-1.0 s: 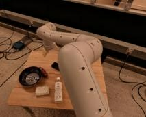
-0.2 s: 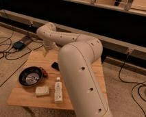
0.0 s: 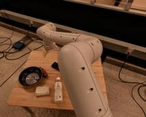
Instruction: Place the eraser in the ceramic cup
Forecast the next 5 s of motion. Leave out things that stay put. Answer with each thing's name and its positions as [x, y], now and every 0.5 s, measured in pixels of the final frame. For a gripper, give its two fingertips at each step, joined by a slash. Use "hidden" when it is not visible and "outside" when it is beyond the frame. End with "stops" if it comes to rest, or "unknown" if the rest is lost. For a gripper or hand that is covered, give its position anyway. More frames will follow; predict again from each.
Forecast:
robot's right gripper: [46, 57]/[58, 51] [46, 57]/[58, 51] [46, 57]/[58, 51] [47, 60]/[57, 52] [50, 65]/[60, 57] [52, 67]/[60, 59] [51, 70]/[59, 61] [51, 71]/[59, 62] [52, 71]/[59, 63] [53, 70]/[59, 64] [56, 67]/[56, 67]

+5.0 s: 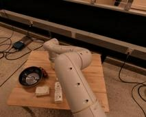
black eraser: hidden [58, 63] [60, 54] [65, 49] [68, 49] [70, 51] [71, 54] [72, 58] [74, 60] [74, 61] [75, 64]
robot's right gripper: [56, 67]/[56, 67] [55, 62]/[55, 61] [57, 53]/[57, 52] [63, 46]/[63, 46] [66, 45]/[67, 45] [70, 47]/[70, 47] [71, 50]/[71, 50] [71, 54]/[72, 53] [69, 56]/[76, 54] [66, 56]/[79, 54] [66, 57]/[79, 54]

